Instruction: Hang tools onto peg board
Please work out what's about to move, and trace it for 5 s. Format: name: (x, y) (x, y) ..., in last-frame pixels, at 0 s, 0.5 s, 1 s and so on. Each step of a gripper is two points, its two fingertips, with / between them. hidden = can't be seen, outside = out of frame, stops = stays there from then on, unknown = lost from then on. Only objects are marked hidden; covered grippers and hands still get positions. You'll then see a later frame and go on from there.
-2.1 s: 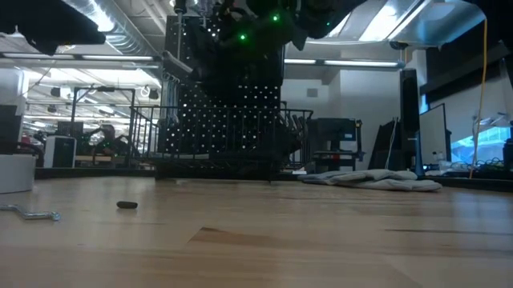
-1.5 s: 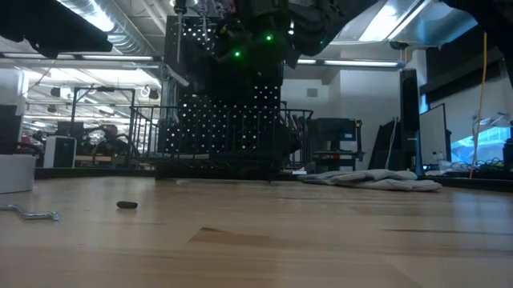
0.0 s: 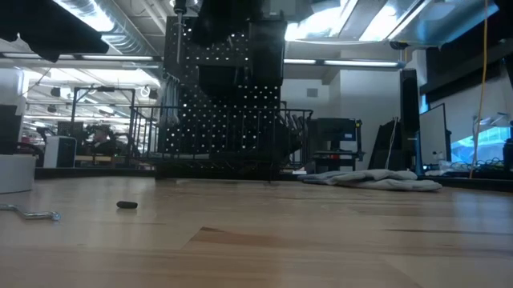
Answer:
curved metal hook: (22, 212) (22, 212) (22, 212) (22, 212) (26, 212) (38, 212) (39, 209) (40, 205) (41, 203) (39, 181) (52, 168)
robot's left gripper: (106, 45)/(99, 36) (89, 45)/(74, 31) (57, 64)/(12, 44) (16, 186)/outside (34, 222)/outside (24, 230)/(22, 230) (27, 202)/(27, 202) (33, 198)/(33, 198) (35, 196)/(35, 196) (63, 192)/(63, 192) (81, 188)/(81, 188)
robot's right gripper: (194, 39)/(203, 42) outside (259, 34)/(267, 61) outside outside outside outside (157, 44)/(183, 71) (102, 128)/(132, 135) (96, 161)/(125, 162) (99, 200)/(123, 195)

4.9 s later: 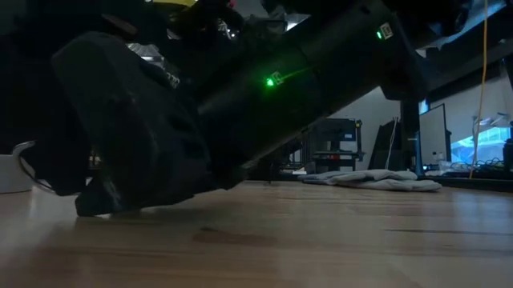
curved metal hook: (44, 172) (85, 152) hidden hidden hidden hidden hidden hidden hidden hidden hidden
robot's left gripper: (81, 188)/(81, 188) (85, 182)/(82, 182) (95, 13)/(82, 6) (37, 50)/(17, 41) (64, 67)/(49, 61) (121, 85)/(115, 84) (118, 90)/(111, 89) (108, 102)/(99, 98) (106, 138)/(95, 133) (23, 144)/(15, 149) outside
robot's right gripper: (92, 200)/(122, 194) (113, 193)/(116, 192) (151, 73)/(151, 73) outside (208, 21)/(209, 21) (222, 43)/(224, 43) (213, 40)/(224, 42) outside (309, 54)/(308, 52) (314, 78)/(315, 78) (310, 77)/(311, 78)

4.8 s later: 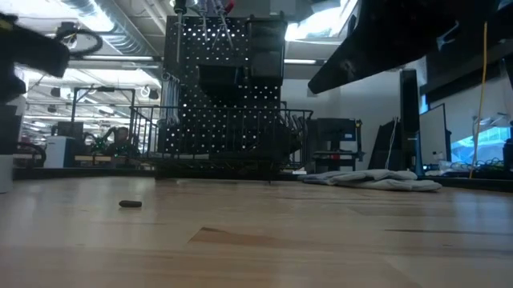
masking tape roll: (0, 174) hidden hidden (0, 176) (0, 176) (17, 138) (48, 79) (78, 30) (97, 13) (113, 0) (125, 0)
robot's left gripper: outside outside outside outside outside outside (61, 72)/(49, 73) (66, 47)/(47, 42) outside outside outside
robot's right gripper: (310, 77)/(311, 78) (311, 77)/(311, 78) (311, 77)/(311, 78) (312, 78)/(312, 78) (314, 80)/(314, 80) (314, 80)/(314, 80) (305, 67)/(306, 71) outside outside outside outside

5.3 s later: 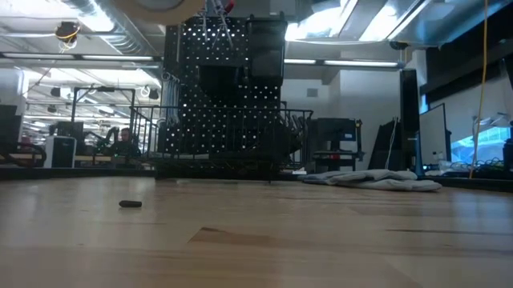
masking tape roll: (155, 0) (191, 0) (220, 65) (217, 92) (215, 120) (213, 136) stops
robot's left gripper: outside outside (117, 13)/(112, 6) (116, 39)/(111, 34) (116, 39)/(110, 34) (115, 40)/(110, 35) (126, 50)/(120, 46) (135, 2)/(134, 1) (133, 27)/(133, 27) (136, 40)/(136, 40) (133, 65)/(133, 65)
robot's right gripper: outside outside (225, 48)/(231, 38) (243, 89)/(248, 80) (240, 99)/(250, 86) (240, 76)/(251, 57) outside (310, 2)/(310, 3) (363, 17)/(363, 17) (397, 30)/(396, 31) (423, 42)/(422, 42)

